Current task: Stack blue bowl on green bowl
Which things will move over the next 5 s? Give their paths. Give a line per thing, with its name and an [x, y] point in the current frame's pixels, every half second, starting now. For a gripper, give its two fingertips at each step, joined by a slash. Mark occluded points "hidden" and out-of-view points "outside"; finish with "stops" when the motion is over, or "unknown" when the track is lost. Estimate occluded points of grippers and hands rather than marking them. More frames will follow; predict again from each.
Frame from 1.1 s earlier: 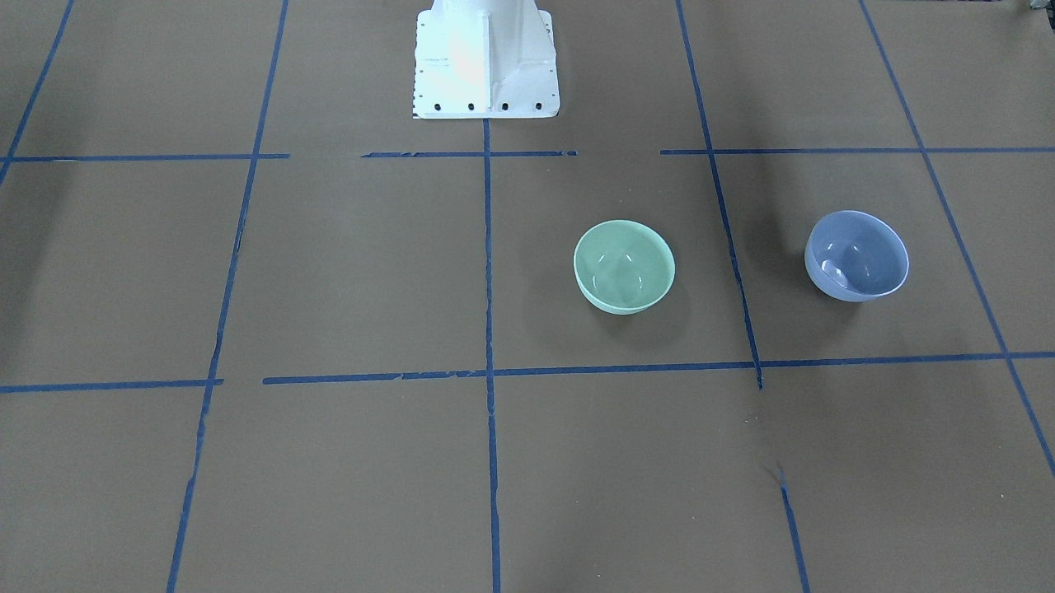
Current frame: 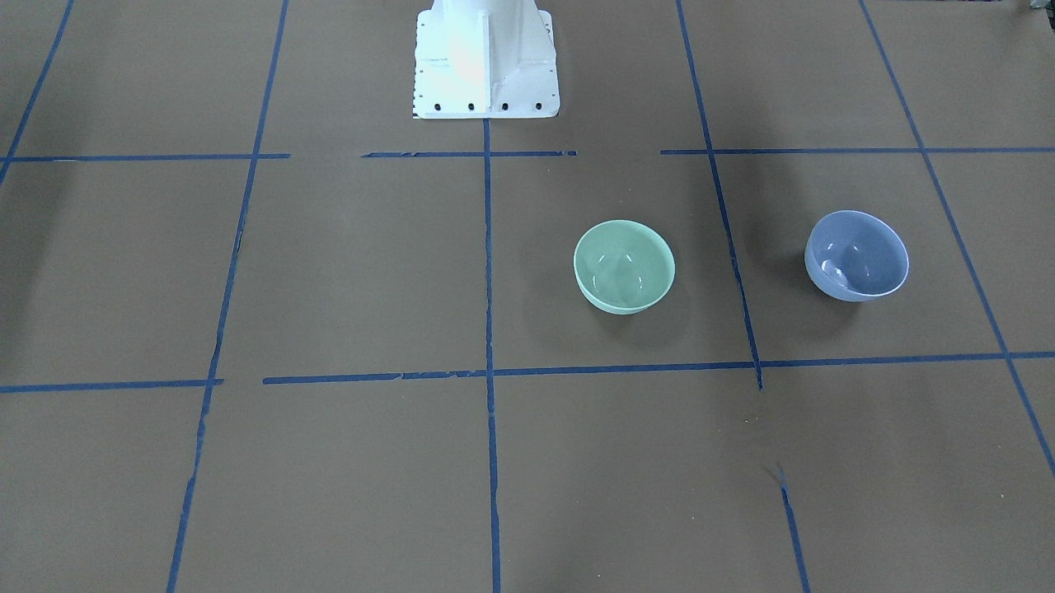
blue bowl: [855, 257] [855, 257] [855, 257] [855, 257] [855, 257] [849, 251] [851, 225] [861, 182] [794, 189] [715, 204] [667, 218]
robot's left gripper: outside outside/[1053, 211] [1009, 235]/[954, 225] [934, 242]/[886, 239] [904, 255]/[858, 252] [882, 260]/[867, 259] [874, 233]/[871, 232] [892, 188]/[889, 188] [860, 179]/[857, 179] [751, 209]/[748, 209] [683, 227]/[681, 227]

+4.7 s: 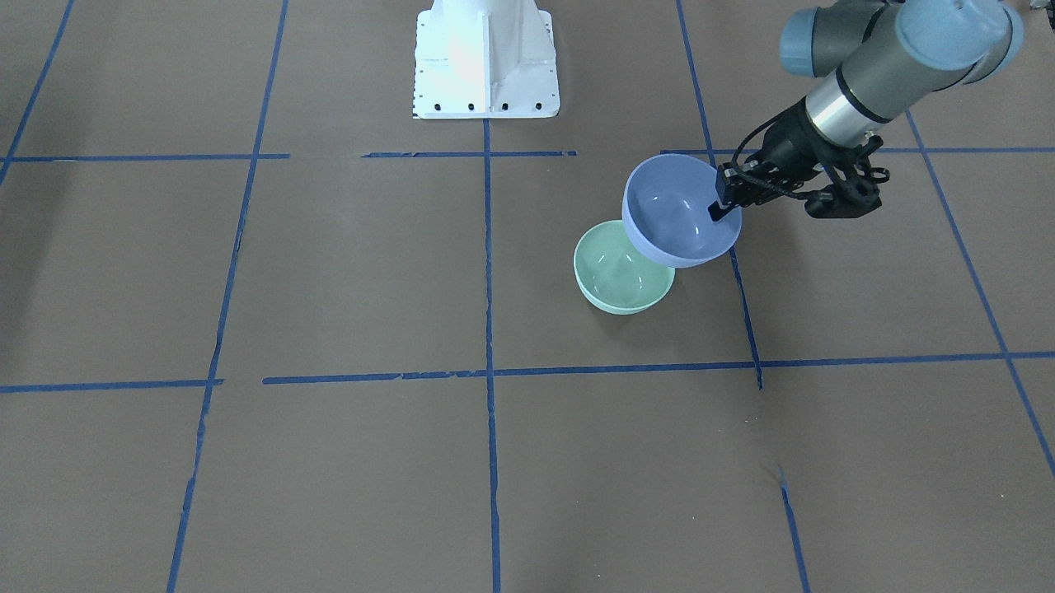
blue bowl: [681, 211] [657, 223] [636, 239] [626, 260] stops
robot's left gripper: [713, 216]/[711, 216] [672, 233]/[670, 233] [671, 238]/[666, 238] [693, 231]/[653, 229] [738, 242]/[689, 233] [911, 267]/[847, 249] outside/[1013, 238] outside outside outside outside

